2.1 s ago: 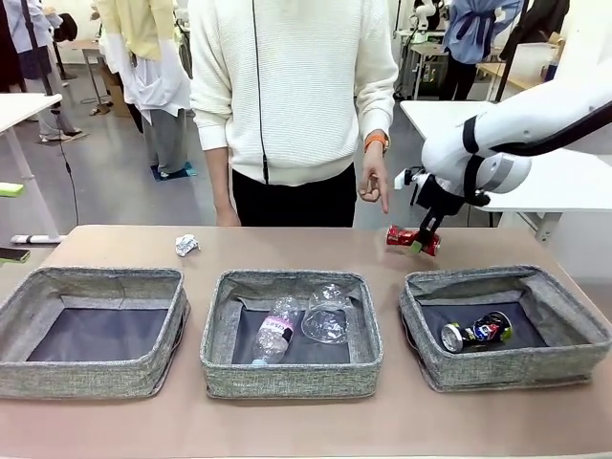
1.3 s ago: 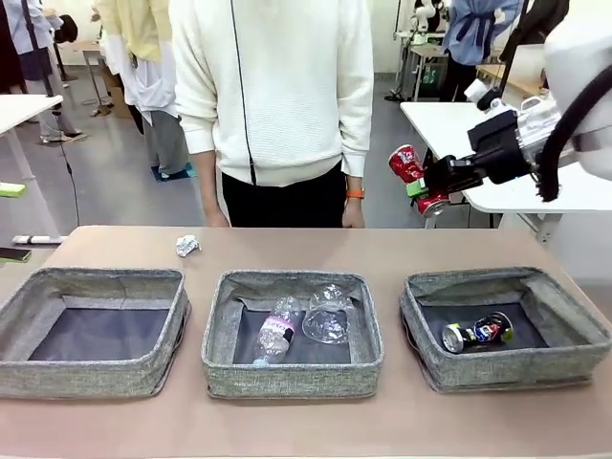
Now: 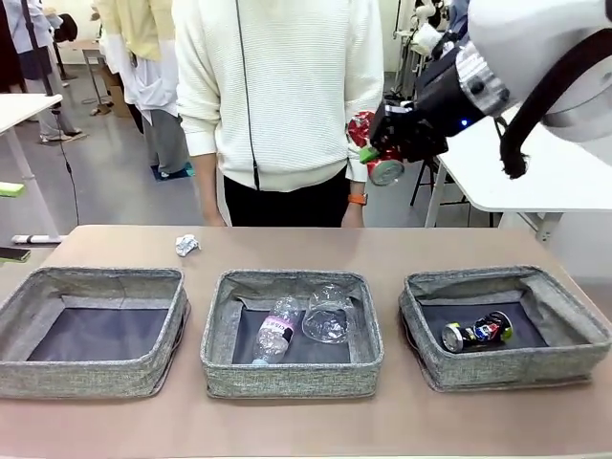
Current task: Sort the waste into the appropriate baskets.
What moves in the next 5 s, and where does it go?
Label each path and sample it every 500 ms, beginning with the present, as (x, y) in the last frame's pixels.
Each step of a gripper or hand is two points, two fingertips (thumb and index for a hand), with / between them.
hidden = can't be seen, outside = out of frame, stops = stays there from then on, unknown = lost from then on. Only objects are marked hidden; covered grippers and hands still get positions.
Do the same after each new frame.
crushed red can: (375, 148) (318, 127) (307, 81) (302, 65) (302, 67) (303, 67) (303, 67) (302, 67) (302, 67) (331, 105) (396, 179)
hand on the left: (226, 241)/(219, 255) (248, 239)/(241, 253) (252, 239)/(245, 253) stops
hand on the right: (341, 239)/(348, 254) (356, 239)/(361, 254) (359, 241)/(365, 256) (362, 243)/(368, 258) (365, 244)/(370, 258) (357, 233)/(359, 246) (348, 211)/(351, 223) (387, 211)/(420, 231) (402, 210)/(447, 235) stops
robot's right gripper: (375, 164)/(363, 158) (319, 147)/(300, 139) (309, 103)/(286, 93) (306, 96)/(282, 84) (306, 96)/(282, 85) (306, 96)/(282, 85) (306, 96)/(282, 85) (306, 96)/(282, 85) (306, 96)/(282, 85) (312, 102)/(288, 93) (431, 243)/(415, 240)

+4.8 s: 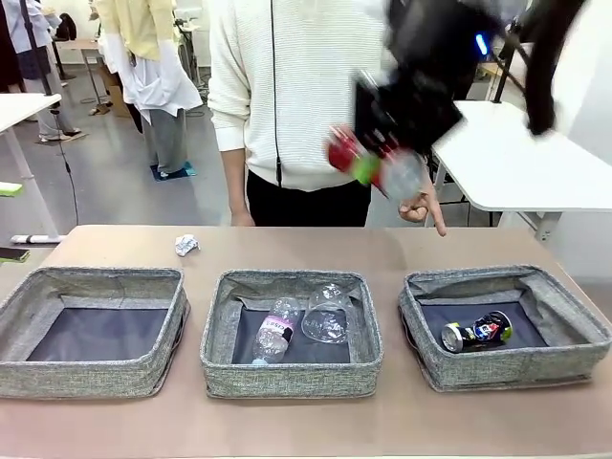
crushed red can: (375, 163) (428, 203) (481, 244) (490, 257) (440, 320) (445, 322) stops
black Pepsi can: (476, 332) (476, 332) (476, 332) (476, 332) (493, 344) (499, 341) stops
hand on the left: (254, 238)/(247, 252) (254, 238)/(247, 252) (254, 238)/(247, 252) (253, 238)/(246, 252) (253, 238)/(246, 252) (248, 238)/(240, 252) (232, 240)/(224, 254) (223, 240)/(215, 254) (223, 240)/(216, 254) (228, 236)/(220, 250) (239, 227)/(231, 242)
hand on the right: (401, 210)/(444, 236) (402, 210)/(445, 236) (404, 210)/(446, 235) (403, 209)/(445, 234) (402, 209)/(444, 234) (390, 203)/(427, 226) (352, 230)/(364, 246) (336, 235)/(343, 251) (335, 237)/(342, 252) (338, 238)/(345, 253) (347, 241)/(353, 256)
robot's right gripper: (373, 175)/(354, 172) (465, 279)/(451, 272) (492, 260)/(479, 250) (493, 271)/(474, 255) (504, 275)/(468, 247) (492, 274)/(452, 241) (437, 238)/(433, 186) (451, 240)/(476, 181) (450, 232)/(471, 175) stops

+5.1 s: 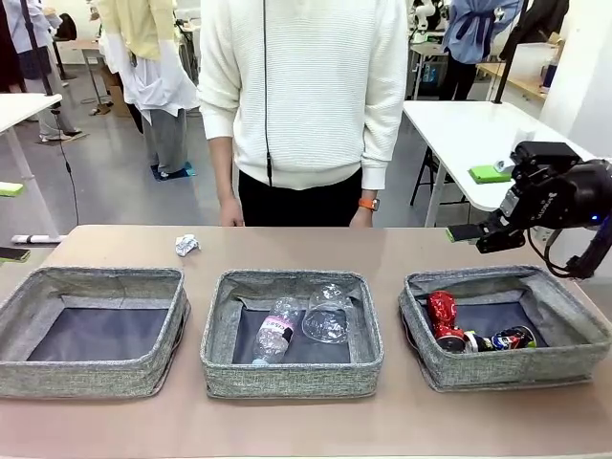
hand on the left: (241, 226)/(233, 240) (238, 201)/(224, 214) (228, 202)/(201, 215) (231, 203)/(205, 216) stops
robot's left gripper: (16, 194)/(22, 253) (16, 194)/(22, 253) (16, 194)/(22, 253) (27, 194)/(28, 249) (134, 192)/(106, 219) (178, 230)/(144, 243) (167, 225)/(132, 236) (179, 238)/(143, 243) (196, 236)/(162, 241) (194, 241)/(167, 246) (189, 245)/(173, 247)

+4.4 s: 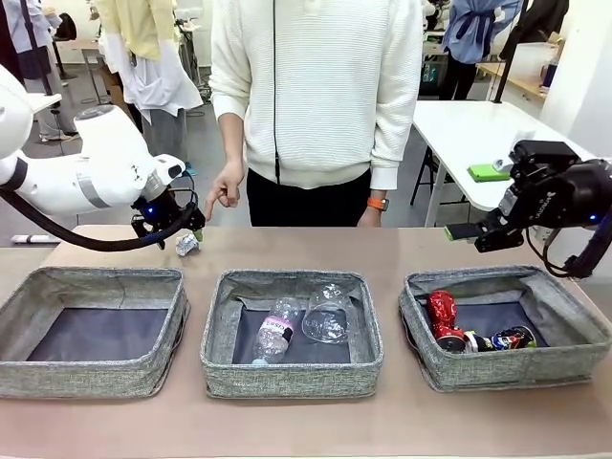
crumpled white paper: (187, 245) (185, 243) (182, 242) (180, 240) (158, 240) (135, 240) (127, 226) (229, 145) (305, 95) (321, 86) (324, 86)
hand on the left: (231, 205)/(208, 220) (229, 204)/(205, 219) (228, 203)/(203, 219) (226, 203)/(201, 218) (226, 215)/(207, 230) (226, 228)/(213, 243) (225, 238)/(218, 253) (228, 238)/(221, 253) (239, 238)/(231, 252) (247, 238)/(239, 252) (252, 233)/(246, 247)
hand on the right: (357, 242)/(362, 256) (355, 241)/(361, 256) (353, 241)/(359, 255) (351, 240)/(358, 254) (344, 239)/(351, 254) (337, 239)/(344, 254) (332, 237)/(339, 252) (335, 236)/(343, 252) (345, 239)/(352, 254) (353, 242)/(360, 257) (357, 244)/(362, 258)
robot's left gripper: (190, 244)/(172, 247) (190, 244)/(172, 247) (181, 246)/(179, 246) (176, 241)/(174, 241) (118, 218)/(115, 219) (104, 259)/(101, 260) (114, 241)/(111, 242) (224, 135)/(220, 136) (315, 96)/(310, 96) (316, 88)/(311, 89) (318, 89)/(314, 90)

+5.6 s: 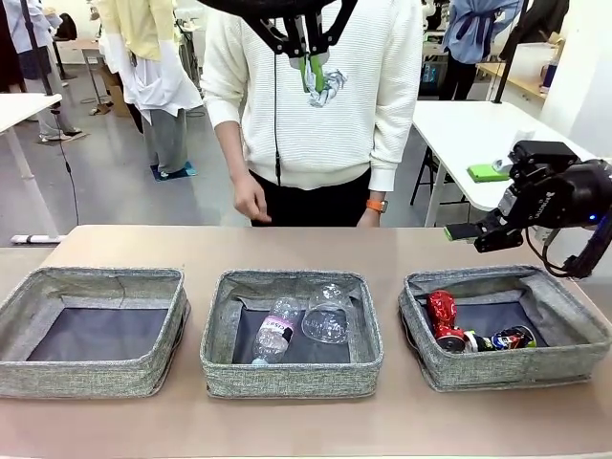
crumpled white paper: (325, 87) (325, 87) (325, 87) (265, 110) (136, 204) (81, 306) (87, 335) (94, 357) (98, 354) stops
hand on the left: (265, 210)/(271, 221) (198, 198)/(163, 212) (186, 208)/(146, 222) (179, 215)/(138, 230) (180, 218)/(141, 234) (181, 219)/(144, 235) (183, 219)/(146, 235) (188, 218)/(157, 235) (211, 223)/(197, 239) (232, 233)/(225, 248) (221, 236)/(214, 251)
hand on the right: (357, 244)/(362, 258) (356, 242)/(361, 256) (355, 243)/(360, 257) (354, 243)/(360, 258) (355, 244)/(361, 258) (356, 244)/(361, 258) (355, 243)/(361, 258) (354, 243)/(360, 257) (343, 239)/(350, 254) (330, 237)/(337, 252) (330, 238)/(336, 253)
robot's left gripper: (318, 90)/(314, 91) (318, 90)/(314, 91) (318, 90)/(314, 91) (302, 101)/(297, 102) (108, 199)/(104, 199) (69, 295)/(65, 296) (100, 273)/(52, 283) (104, 270)/(48, 281) (129, 235)/(79, 259) (113, 125)/(107, 176) (101, 130)/(102, 181)

